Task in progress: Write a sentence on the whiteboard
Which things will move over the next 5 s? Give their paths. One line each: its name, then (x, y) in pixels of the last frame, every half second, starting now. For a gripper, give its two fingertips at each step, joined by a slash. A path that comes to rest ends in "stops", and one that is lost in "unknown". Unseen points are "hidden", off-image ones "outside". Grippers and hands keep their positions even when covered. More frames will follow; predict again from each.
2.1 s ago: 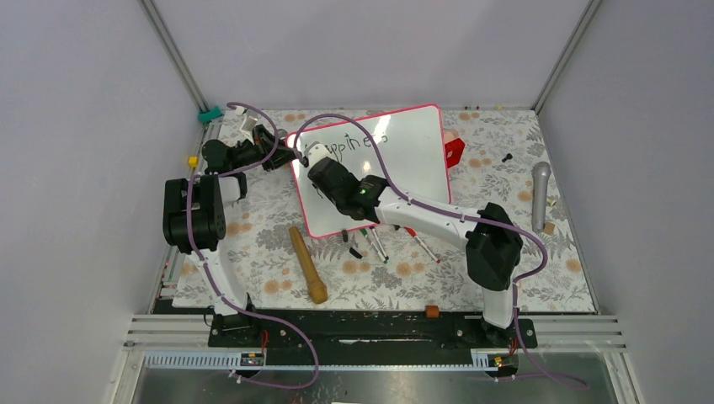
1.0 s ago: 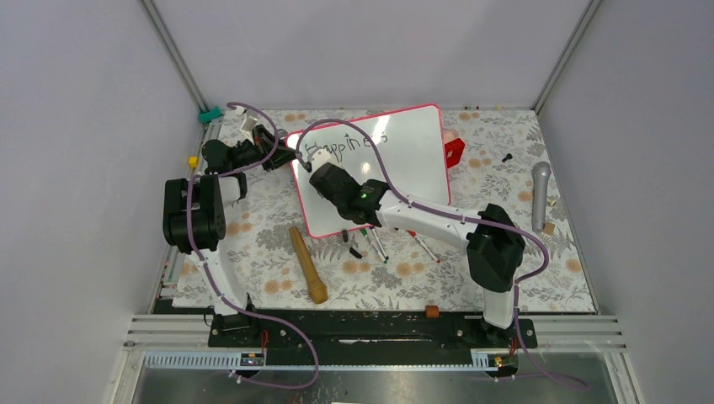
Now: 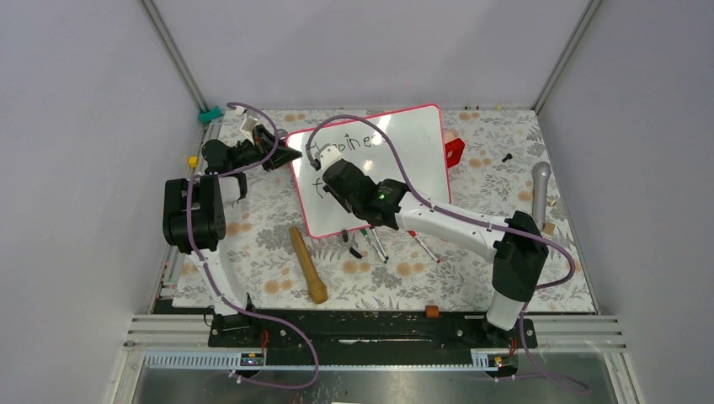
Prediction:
black marker: (327, 189) (327, 186) (328, 183) (326, 181) (326, 183) (326, 180) (326, 176) (326, 175) (326, 174) (329, 179) (340, 183)
robot's right gripper: (349, 191)/(351, 189) (351, 186)/(353, 184) (353, 186)/(355, 184) (351, 183)/(353, 182) (349, 187)/(351, 185) (351, 186)/(353, 185) (352, 181)/(354, 180) (350, 176)/(352, 175) (351, 178)/(353, 176) (355, 184)/(357, 183) (365, 190)/(367, 188)

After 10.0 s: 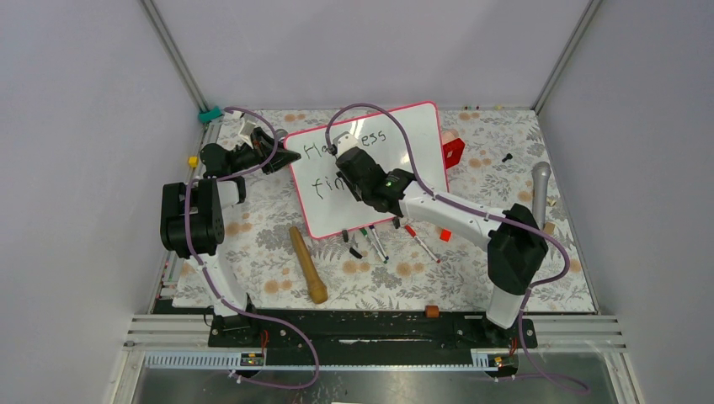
black marker: (339, 174) (341, 176) (342, 179) (354, 176) (365, 165) (360, 164) stops
robot's right gripper: (360, 182)/(363, 181) (364, 183)/(367, 182) (364, 187)/(366, 186) (369, 184)/(372, 182) (382, 173)/(384, 172) (376, 174)/(379, 173) (374, 174)/(376, 173) (378, 177)/(380, 175) (381, 177)/(383, 176) (380, 174)/(382, 173) (379, 170)/(381, 168)

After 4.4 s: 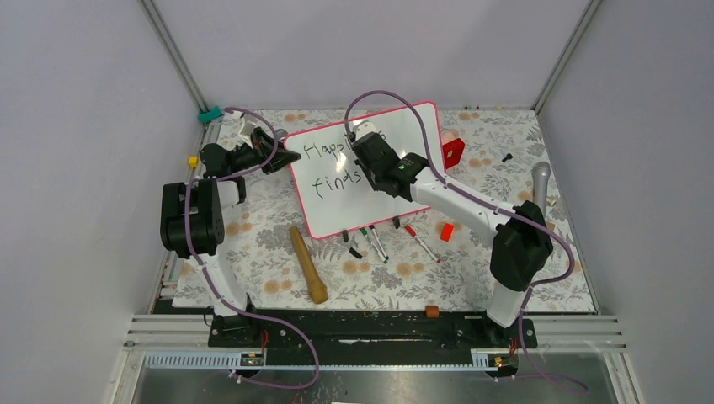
black marker: (357, 162) (358, 162) (359, 163) (360, 167) (359, 170) (360, 166) (372, 156) (375, 151) stops
robot's right gripper: (380, 175)/(383, 173) (379, 170)/(381, 168) (382, 176)/(384, 174) (382, 182)/(384, 181) (379, 185)/(381, 183) (376, 181)/(378, 180) (387, 167)/(389, 166) (390, 167)/(392, 165) (393, 164)/(395, 163) (391, 167)/(393, 165) (393, 170)/(396, 169)

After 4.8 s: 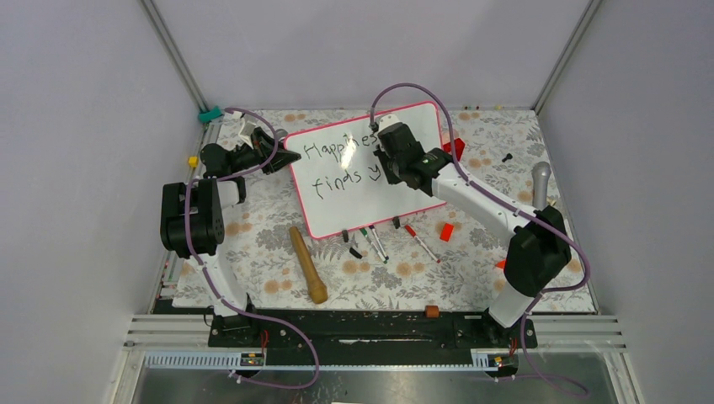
black marker: (377, 153) (378, 152) (379, 151) (379, 149) (385, 147) (389, 145) stops
robot's right gripper: (392, 170)/(394, 169) (397, 170)/(400, 169) (398, 167)/(400, 166) (394, 167)/(397, 165) (392, 163)/(395, 162) (401, 158)/(403, 157) (406, 163)/(408, 162) (403, 162)/(405, 161) (402, 162)/(404, 161) (402, 165)/(405, 164) (404, 170)/(406, 169)

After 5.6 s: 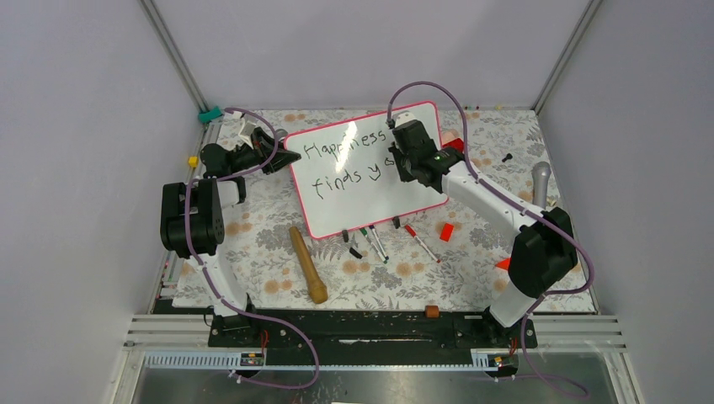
black marker: (392, 150) (394, 147) (396, 143) (397, 140) (398, 141) (401, 143) (408, 142) (417, 142) (410, 155) (402, 167) (398, 173)
robot's left gripper: (299, 151)/(300, 155) (299, 151)/(300, 155) (299, 151)/(300, 155) (299, 151)/(300, 155) (299, 151)/(300, 155) (299, 151)/(300, 155) (299, 151)/(300, 155) (299, 151)/(300, 155) (299, 152)/(301, 158) (302, 163)/(304, 176) (289, 159)/(293, 179)
robot's right gripper: (406, 169)/(408, 169) (409, 168)/(411, 167) (411, 161)/(413, 160) (410, 161)/(413, 160) (410, 165)/(413, 164) (411, 166)/(413, 165) (413, 170)/(416, 169) (419, 156)/(421, 156) (398, 172)/(400, 171) stops

